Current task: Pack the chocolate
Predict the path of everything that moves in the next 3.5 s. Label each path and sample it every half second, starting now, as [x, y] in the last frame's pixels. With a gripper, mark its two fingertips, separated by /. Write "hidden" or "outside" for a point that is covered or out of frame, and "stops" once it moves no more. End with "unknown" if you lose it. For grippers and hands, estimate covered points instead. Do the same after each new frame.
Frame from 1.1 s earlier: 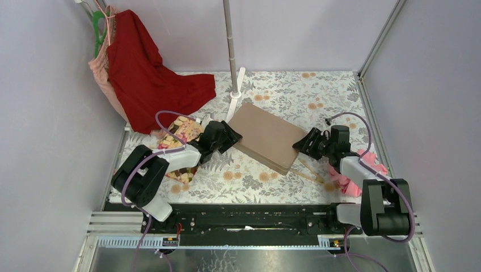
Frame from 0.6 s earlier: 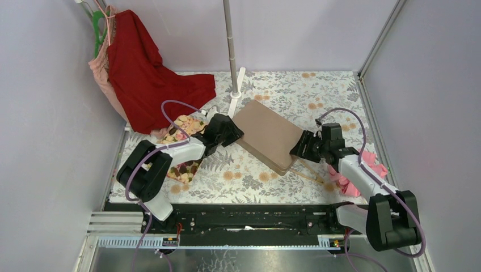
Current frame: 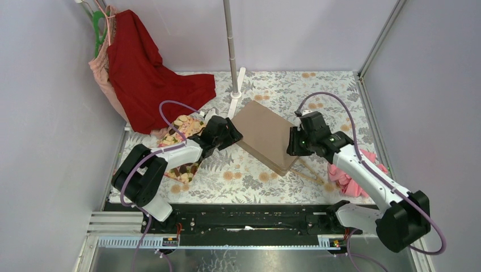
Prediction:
robot's left gripper: [230, 142]/[241, 135] [230, 142]/[242, 135] [230, 143]/[242, 137] [226, 138]/[240, 131] [192, 133]/[206, 121] [154, 125]/[172, 112] [132, 141]/[152, 130] [136, 144]/[156, 133]
robot's right gripper: [287, 151]/[293, 151] [284, 157]/[285, 157] [283, 164]/[283, 164] [290, 152]/[294, 152] [312, 139]/[325, 142] [328, 130]/[348, 137] [343, 131]/[369, 138] [338, 135]/[363, 142]

